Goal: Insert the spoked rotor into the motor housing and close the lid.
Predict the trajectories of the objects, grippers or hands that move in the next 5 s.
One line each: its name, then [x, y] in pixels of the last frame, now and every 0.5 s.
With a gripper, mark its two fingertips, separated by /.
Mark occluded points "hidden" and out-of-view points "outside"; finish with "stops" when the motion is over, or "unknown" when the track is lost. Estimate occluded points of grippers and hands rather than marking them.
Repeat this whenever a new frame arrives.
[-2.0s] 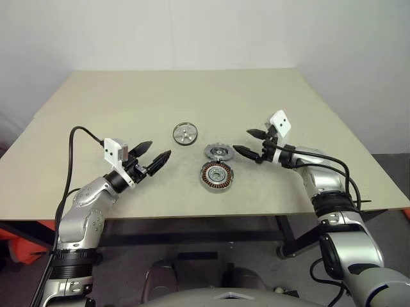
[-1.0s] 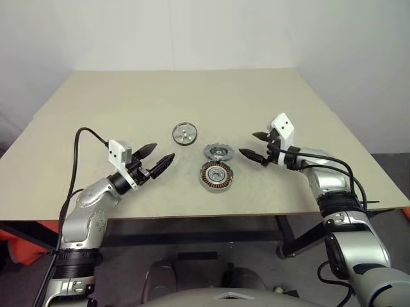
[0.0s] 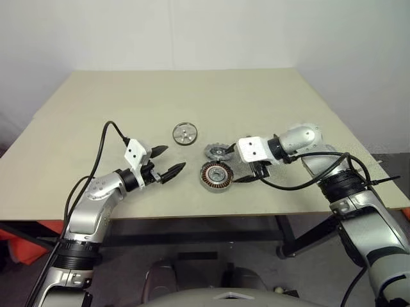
motor housing with copper coils: [217, 177] [217, 177] [217, 177] [217, 178] [221, 166] [224, 156] stops
gray motor lid: [219, 152] [219, 152] [219, 152] [217, 153] [218, 145] [225, 136] [224, 136] stops
right gripper: [225, 152]/[233, 182] [216, 167]/[232, 194] [218, 173]/[232, 197] [219, 175]/[226, 191] [223, 164]/[229, 178] [226, 155]/[232, 169] [225, 154]/[232, 169] [222, 152]/[231, 171] [261, 141]/[254, 155] [286, 138]/[273, 152] [290, 146]/[274, 162]

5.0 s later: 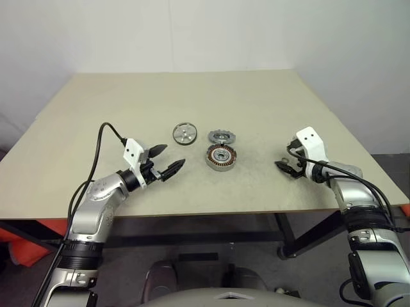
small metal bearing ring: [286, 160] [285, 160] [270, 157] [245, 150] [219, 150] [220, 156] [221, 155] [221, 155] [220, 156] hidden [220, 157]
right gripper: [290, 146]/[274, 162] [288, 156]/[279, 162] [272, 154]/[265, 158] [247, 147]/[241, 151] [220, 146]/[216, 150] [222, 153]/[217, 157] [224, 152]/[219, 157] [223, 151]/[218, 155] [223, 146]/[220, 149] [215, 151]/[213, 153] [219, 145]/[217, 146]

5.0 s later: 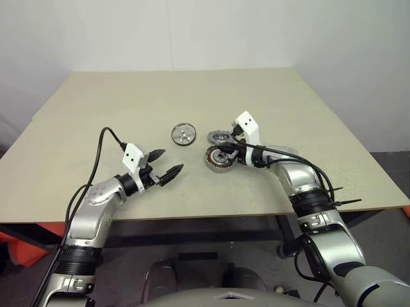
left gripper: [165, 150]/[183, 164] [165, 150]/[183, 164] [166, 150]/[184, 164] [166, 150]/[184, 164] [166, 150]/[184, 164] [166, 150]/[184, 164] [165, 150]/[183, 164] [165, 150]/[183, 164] [161, 147]/[179, 158] [154, 138]/[170, 138] [180, 133]/[184, 134]
right gripper: [219, 145]/[217, 146] [217, 152]/[215, 154] [218, 146]/[215, 148] [221, 143]/[218, 145] [216, 151]/[213, 153] [220, 140]/[218, 142] [219, 148]/[217, 150] [216, 151]/[213, 153] [221, 142]/[219, 144] [227, 131]/[225, 133] [229, 126]/[226, 128]

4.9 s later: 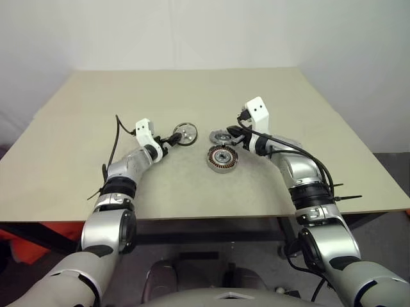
motor housing with copper coils: [222, 159] [229, 160] stops
gray motor lid: [223, 138] [230, 139] stops
spoked rotor: [185, 134] [192, 134] [196, 133] [198, 133] [197, 132] [196, 132] [196, 132] [197, 130] [217, 134] [234, 142] [235, 153]
small metal bearing ring: [222, 157] [229, 157] [231, 157] [231, 157] [231, 157] [231, 157] [231, 157] [231, 157] [231, 157] hidden hidden
left gripper: [177, 134]/[182, 134] [191, 130]/[194, 133] [195, 129]/[198, 132] [193, 129]/[196, 132] [195, 130]/[198, 133] [197, 130]/[200, 134] [192, 131]/[195, 134] [193, 130]/[196, 133] [211, 134]/[213, 137] [228, 143]/[229, 146] [230, 151]/[231, 155]
right gripper: [229, 127]/[226, 129] [229, 124]/[227, 126] [234, 123]/[232, 125] [233, 131]/[231, 134] [232, 134]/[230, 136] [231, 133]/[230, 136] [231, 132]/[229, 135] [242, 132]/[240, 134] [257, 135]/[255, 137] [266, 137]/[264, 139] [267, 136]/[264, 138]

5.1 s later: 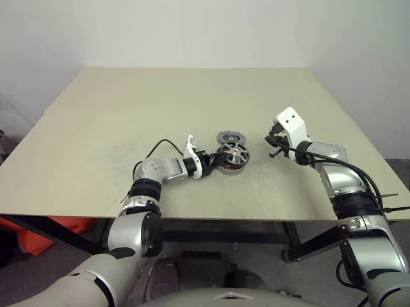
motor housing with copper coils: [230, 161] [229, 161] [224, 161] [225, 161] [225, 161] [225, 161] [224, 161] [224, 161] [223, 161] stops
spoked rotor: [234, 155] [233, 155] [229, 156] [230, 156] [230, 156] [227, 156] [225, 156] [224, 157] [223, 158] stops
left gripper: [230, 153]/[231, 157] [228, 147]/[229, 151] [209, 141]/[211, 143] [198, 139]/[200, 141] [181, 145]/[183, 146] [180, 146]/[185, 149] [179, 147]/[186, 151] [178, 148]/[187, 153] stops
right gripper: [267, 136]/[265, 138] [266, 135]/[264, 138] [261, 129]/[258, 131] [239, 133]/[238, 135] [244, 128]/[243, 130] [239, 137]/[237, 139] [233, 146]/[232, 148] [230, 152]/[228, 154] [227, 151]/[225, 153] [220, 151]/[219, 154] [225, 141]/[223, 144]

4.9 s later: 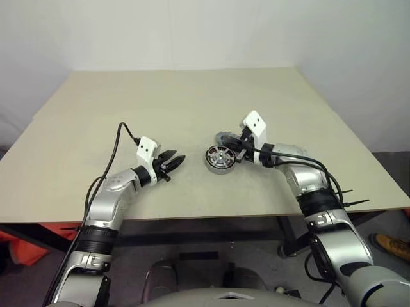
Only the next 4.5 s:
motor housing with copper coils: [220, 160] [220, 160] [219, 160] [220, 160] [219, 159] [217, 158] [218, 152] [219, 148] stops
gray motor lid: [229, 140] [228, 140] [227, 139] [229, 139] [228, 139] [226, 139] [238, 145] [249, 155] stops
spoked rotor: [220, 157] [220, 157] [219, 157] [220, 157] [219, 156] [217, 155] [218, 149] [219, 145] stops
right gripper: [224, 140]/[222, 143] [229, 143]/[227, 148] [234, 146]/[233, 153] [239, 146]/[245, 162] [229, 151]/[239, 168] [226, 152]/[235, 168] [225, 150]/[232, 164] [219, 144]/[218, 158] [216, 141]/[213, 159] [217, 139]/[221, 166]

